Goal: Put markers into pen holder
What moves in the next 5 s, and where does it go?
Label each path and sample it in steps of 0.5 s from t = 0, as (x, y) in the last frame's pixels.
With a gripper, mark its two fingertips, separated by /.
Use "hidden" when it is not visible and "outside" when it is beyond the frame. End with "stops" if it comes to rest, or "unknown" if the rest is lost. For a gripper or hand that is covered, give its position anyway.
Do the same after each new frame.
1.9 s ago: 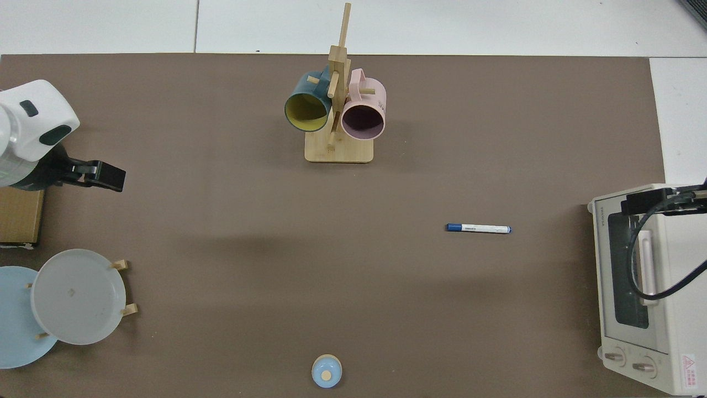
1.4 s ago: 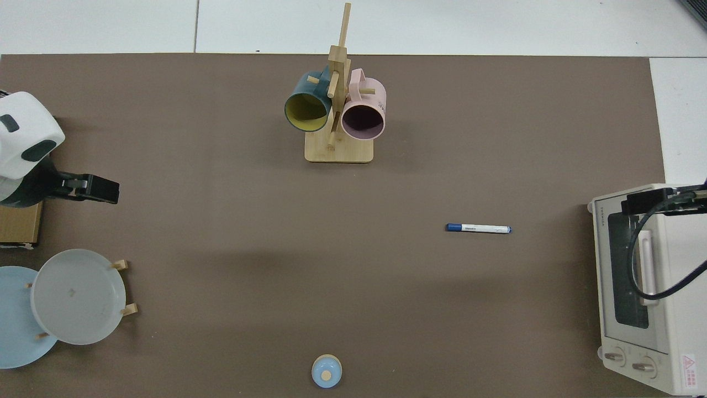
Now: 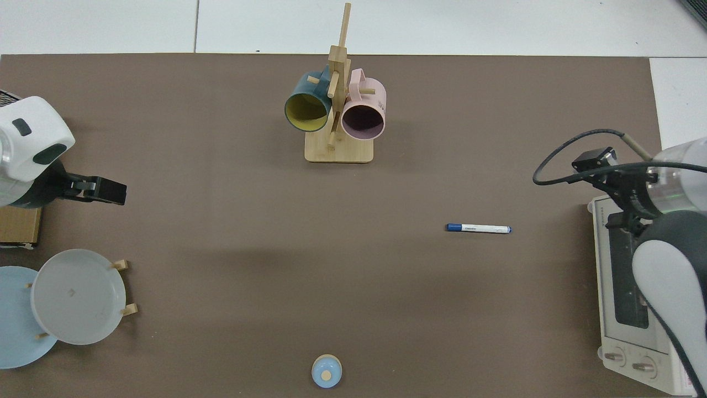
white marker with blue cap: (478, 229) (478, 229) (478, 229) (478, 229) (480, 230) (451, 220) (381, 209) (312, 216) (291, 224) (286, 229) (286, 230)
left gripper: (63, 174)/(60, 199) (67, 175)/(64, 200) (81, 176)/(78, 201) (84, 177)/(81, 202) (85, 178)/(80, 203) (96, 181)/(87, 206) (135, 186)/(126, 213) (195, 193)/(190, 226) (211, 202)/(205, 233) (245, 213)/(241, 243) (265, 221)/(263, 239)
right gripper: (614, 203)/(608, 227) (578, 209)/(572, 237) (519, 216)/(512, 241) (507, 219)/(506, 240) (502, 221)/(502, 233) (473, 211)/(474, 221) (406, 204)/(406, 216) (338, 213)/(337, 225) (320, 219)/(319, 233) (314, 224)/(313, 237) (312, 225)/(311, 237)

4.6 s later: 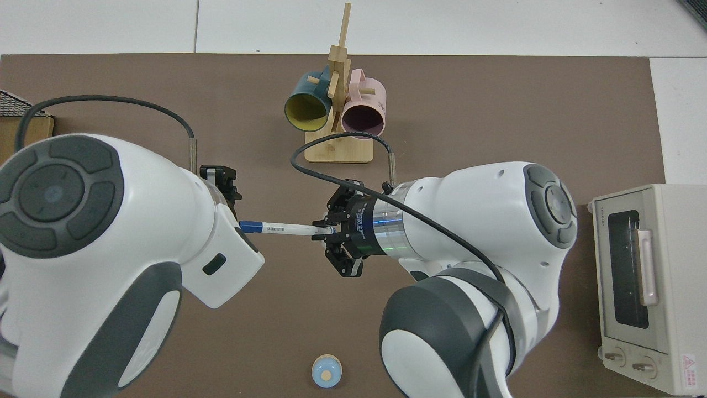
white marker with blue cap: (286, 229) (286, 230) (286, 231) (279, 228) (216, 210) (165, 197) hidden hidden hidden hidden hidden
left gripper: (249, 213)/(244, 243) (268, 222)/(266, 238) (276, 226)/(275, 235) (267, 223)/(267, 232) (197, 208)/(197, 216) (140, 197)/(141, 205) outside outside outside outside outside
right gripper: (314, 224)/(313, 237) (312, 225)/(311, 237) (316, 221)/(315, 239) (331, 207)/(330, 243) (381, 205)/(383, 247) (503, 199)/(505, 233) (640, 187)/(640, 215) (673, 188)/(673, 216) (683, 193)/(684, 220) (687, 197)/(689, 223) outside

